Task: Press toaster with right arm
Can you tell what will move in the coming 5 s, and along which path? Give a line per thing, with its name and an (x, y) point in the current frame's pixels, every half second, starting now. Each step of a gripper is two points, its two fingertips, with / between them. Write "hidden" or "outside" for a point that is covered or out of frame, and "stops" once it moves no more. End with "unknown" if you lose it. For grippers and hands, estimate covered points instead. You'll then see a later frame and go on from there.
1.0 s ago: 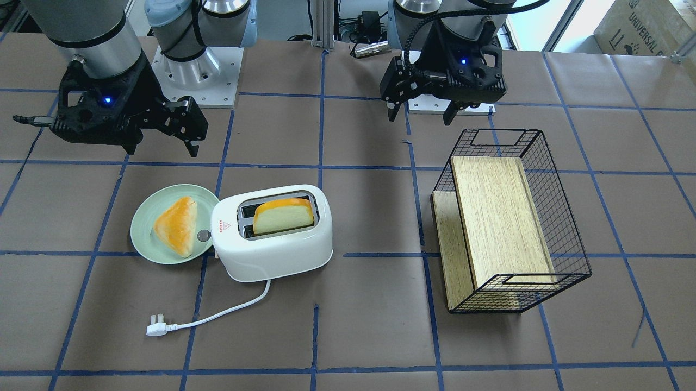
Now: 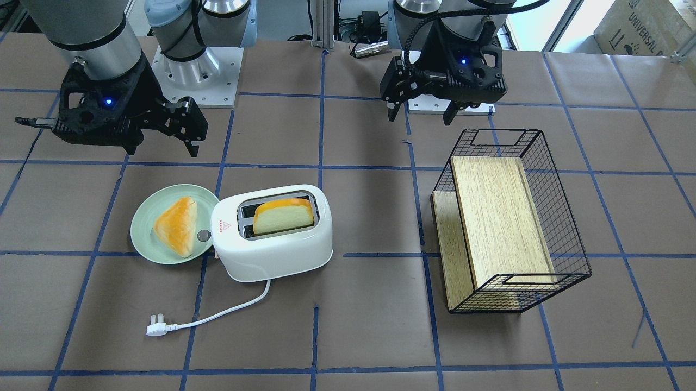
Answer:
left gripper: (195, 155)/(130, 153) (185, 168)/(141, 168) (175, 181)/(151, 182) (165, 194)/(161, 197) (178, 211)/(174, 214) (191, 227)/(187, 229) (197, 231)/(193, 233) (202, 235)/(198, 237) (204, 242)/(199, 244) (205, 248)/(201, 250) (206, 253)/(201, 255)

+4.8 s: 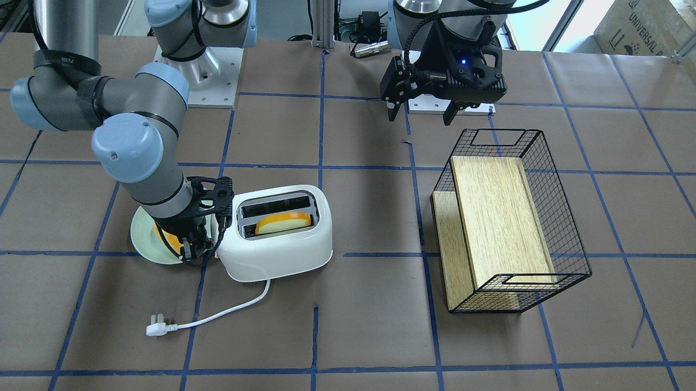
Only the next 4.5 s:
left gripper: (206, 252)/(201, 254) (206, 254)/(201, 256) (202, 245)/(197, 247) (197, 234)/(193, 237) (191, 220)/(187, 222) (185, 197)/(179, 200) (178, 175)/(171, 178) (184, 167)/(154, 170) (190, 160)/(138, 162) (195, 154)/(126, 156)

